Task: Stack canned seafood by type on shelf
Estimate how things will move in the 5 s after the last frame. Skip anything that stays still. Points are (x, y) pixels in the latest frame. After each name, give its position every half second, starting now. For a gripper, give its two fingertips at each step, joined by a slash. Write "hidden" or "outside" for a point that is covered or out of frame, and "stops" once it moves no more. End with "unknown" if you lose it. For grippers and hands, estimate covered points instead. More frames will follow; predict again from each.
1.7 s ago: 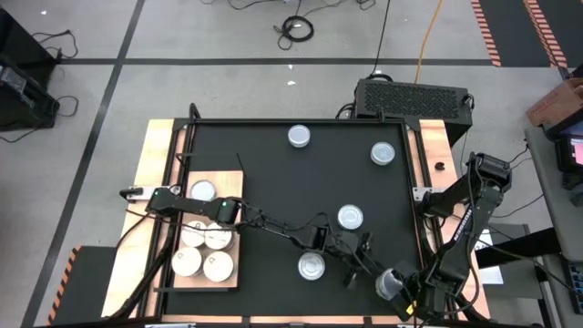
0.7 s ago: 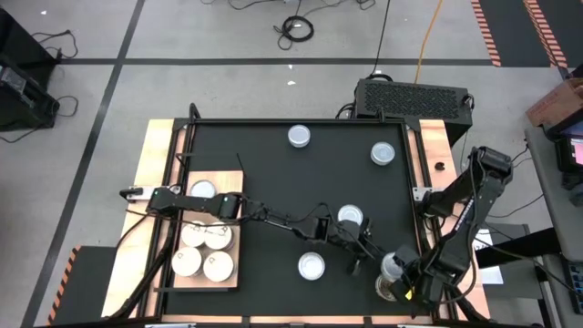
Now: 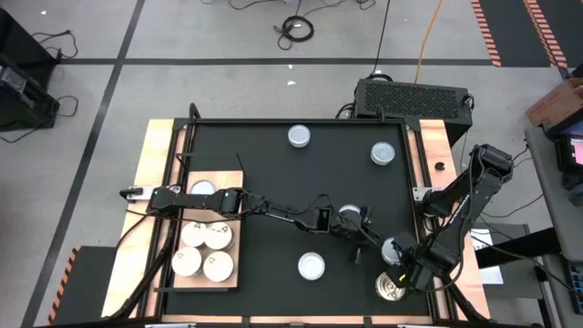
small silver can: (394, 251) (388, 256) (384, 255) (381, 251) stops
gold pull-tab can: (390, 286) (390, 286) (390, 286) (390, 286) (387, 286) (377, 287) (376, 287) (376, 287) (375, 286) (370, 283) (361, 272)
left gripper: (354, 262)/(358, 260) (353, 263)/(357, 260) (345, 269)/(349, 266) (334, 278)/(338, 275) (325, 284)/(330, 282) (327, 279)/(331, 277) (322, 274)/(326, 273) (321, 275)/(326, 274) (320, 277)/(324, 275) (319, 279)/(323, 277) (324, 268)/(329, 266)
right gripper: (389, 266)/(397, 241) (385, 269)/(393, 245) (382, 275)/(391, 253) (380, 283)/(389, 264) (379, 288)/(386, 269) (379, 282)/(383, 255) (380, 281)/(384, 255) (390, 294)/(395, 274) (389, 296)/(397, 277) (378, 288)/(398, 270) (372, 282)/(390, 259)

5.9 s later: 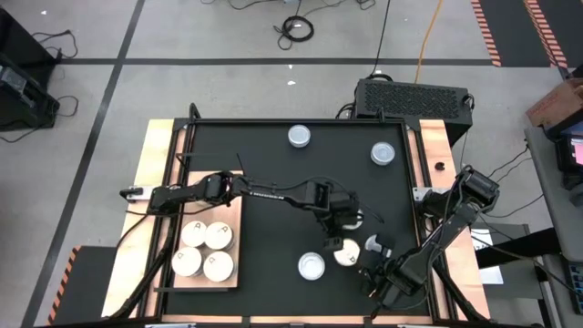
gold pull-tab can: (346, 252) (346, 252) (346, 252) (346, 252) (346, 252) (343, 256) (344, 253) (342, 249) (332, 237) (312, 224) (283, 218)
left gripper: (334, 248)/(338, 246) (338, 246)/(341, 245) (339, 246)/(342, 245) (338, 248)/(341, 246) (337, 249)/(341, 248) (336, 250)/(339, 249) (337, 244)/(340, 245) (334, 239)/(338, 242) (324, 224)/(327, 228) (303, 212)/(307, 216) (273, 208)/(277, 211)
right gripper: (360, 272)/(375, 241) (363, 274)/(379, 242) (366, 277)/(383, 244) (372, 280)/(390, 249) (374, 281)/(392, 251) (374, 281)/(393, 251) (374, 281)/(393, 251) (374, 281)/(393, 251) (374, 279)/(392, 250) (371, 276)/(390, 247) (363, 272)/(383, 243)

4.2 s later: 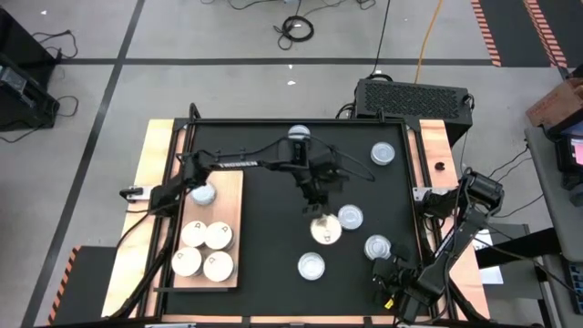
gold pull-tab can: (326, 229) (302, 221) (268, 217) (232, 214) (197, 210) (189, 216) (189, 223) (189, 228) stops
left gripper: (318, 215)/(322, 220) (293, 210)/(297, 213) (258, 207)/(262, 210) (221, 204)/(225, 207) (184, 202)/(188, 205) (176, 207)/(180, 210) (175, 213)/(180, 216) (177, 218)/(181, 221) stops
right gripper: (373, 278)/(392, 250) (370, 275)/(389, 246) (356, 271)/(376, 242) (341, 266)/(361, 237) (325, 261)/(345, 233) stops

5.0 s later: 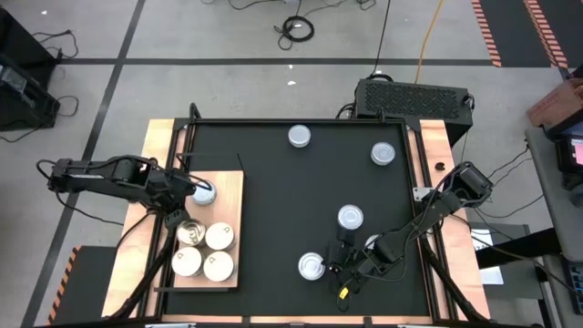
left gripper: (179, 221)/(184, 224) (180, 223)/(184, 226) (181, 224)/(185, 227) (182, 228)/(187, 230) (177, 219)/(181, 220) (173, 214)/(178, 214) stops
right gripper: (322, 263)/(342, 233) (322, 264)/(342, 234) (322, 266)/(342, 235) (322, 266)/(342, 235) (295, 253)/(315, 224) (271, 242)/(291, 215) (260, 239)/(280, 212) (250, 236)/(268, 208) (247, 238)/(266, 210) (244, 240)/(265, 213) (249, 266)/(268, 236)

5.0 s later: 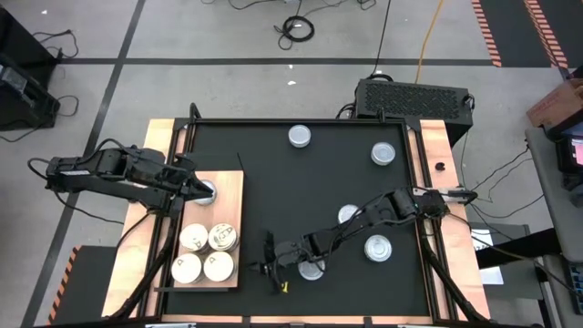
left gripper: (174, 211)/(179, 211) (174, 211)/(179, 211) (174, 211)/(179, 211) (176, 212)/(180, 212) (211, 222)/(216, 221) (251, 229)/(256, 228) (262, 226)/(266, 225) (264, 223)/(269, 222) (266, 222)/(271, 221) (270, 234)/(274, 233) (279, 250)/(283, 249)
right gripper: (249, 266)/(268, 236) (237, 274)/(260, 242) (233, 269)/(258, 239) (243, 271)/(264, 238) (299, 240)/(318, 210) (334, 265)/(343, 234) (330, 275)/(334, 242) (321, 274)/(325, 241) (310, 267)/(317, 233) (317, 264)/(322, 231) (326, 266)/(329, 235)

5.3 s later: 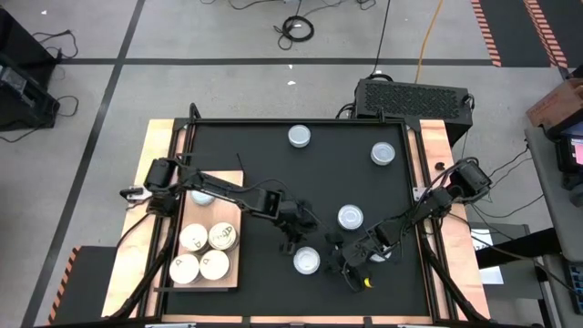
small silver can: (307, 261) (307, 261) (307, 261) (307, 261) (306, 261) (302, 258) (301, 246) stops
left gripper: (286, 252)/(291, 251) (290, 253)/(294, 252) (291, 255)/(296, 254) (291, 257)/(296, 256) (292, 258)/(296, 256) (292, 250)/(296, 251) (291, 237)/(295, 239) stops

